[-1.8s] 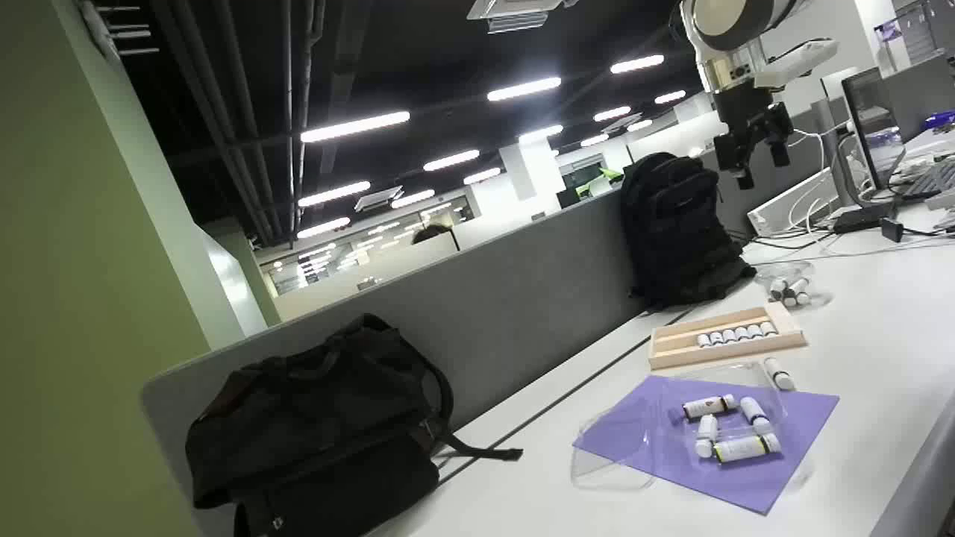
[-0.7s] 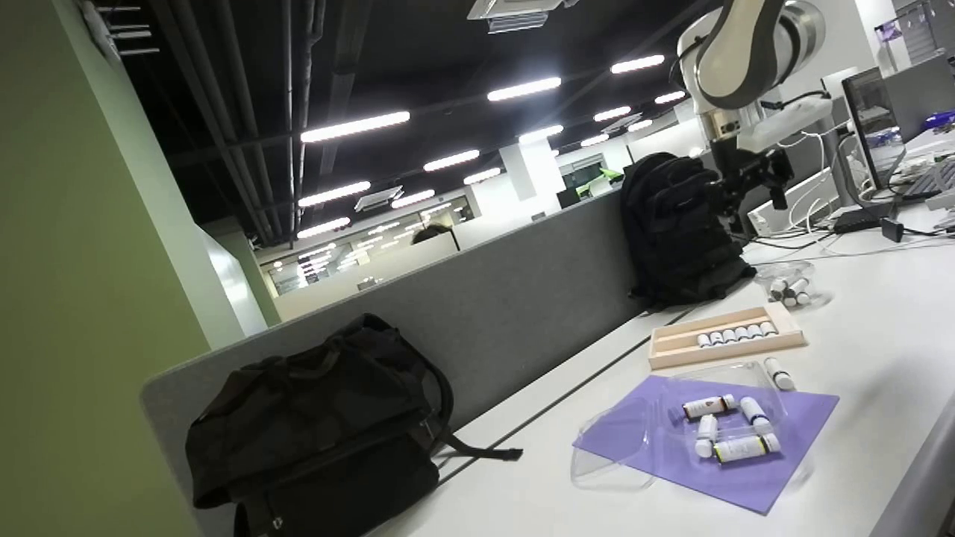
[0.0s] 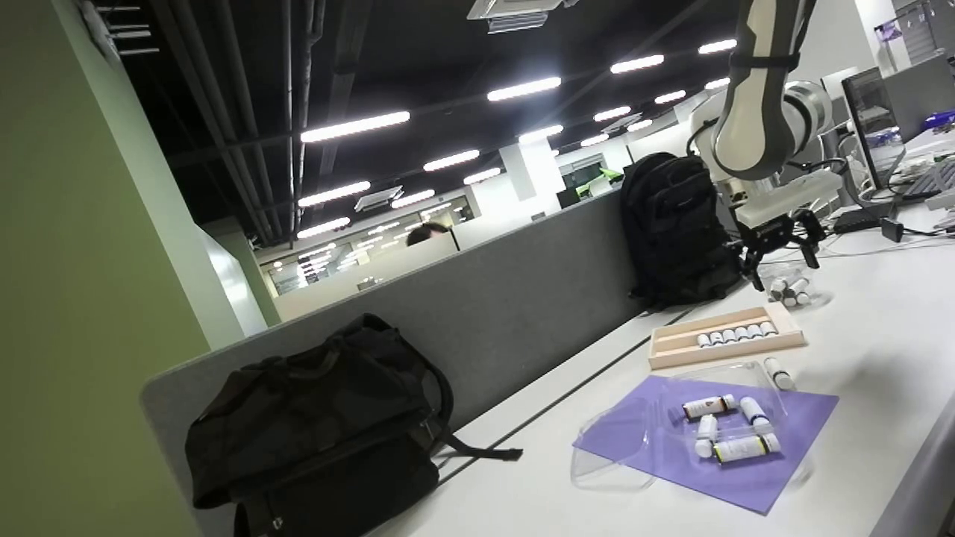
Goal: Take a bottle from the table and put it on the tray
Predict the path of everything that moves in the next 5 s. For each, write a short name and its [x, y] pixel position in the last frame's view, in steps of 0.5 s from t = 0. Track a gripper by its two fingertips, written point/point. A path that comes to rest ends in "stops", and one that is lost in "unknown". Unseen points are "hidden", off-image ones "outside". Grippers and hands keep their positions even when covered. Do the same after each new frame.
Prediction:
small white bottle: [777, 374] [777, 374] [777, 374] [777, 374] [773, 369] [753, 350] [721, 322] [718, 321] [702, 314] [689, 307] [692, 314]
gripper: [810, 266]/[761, 287] [805, 292]/[756, 311] [791, 328]/[740, 344] [781, 359]/[739, 373] [773, 366]/[753, 373] [756, 342]/[737, 348] [729, 323]/[711, 329] [729, 325]/[711, 330] [708, 315]/[692, 320] [698, 308]/[683, 313] [701, 312]/[686, 318]

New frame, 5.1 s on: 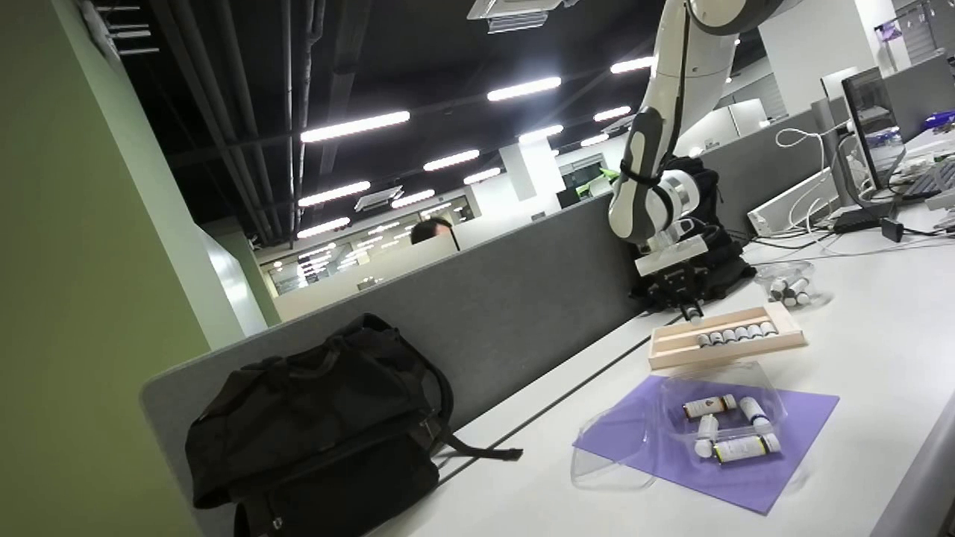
small white bottle: [692, 315] [678, 319] [677, 320] [678, 321] [679, 321] [679, 322] stops
gripper: [701, 313]/[686, 318] [687, 320]/[671, 323] [683, 319]/[667, 322] [686, 320]/[671, 323] stops

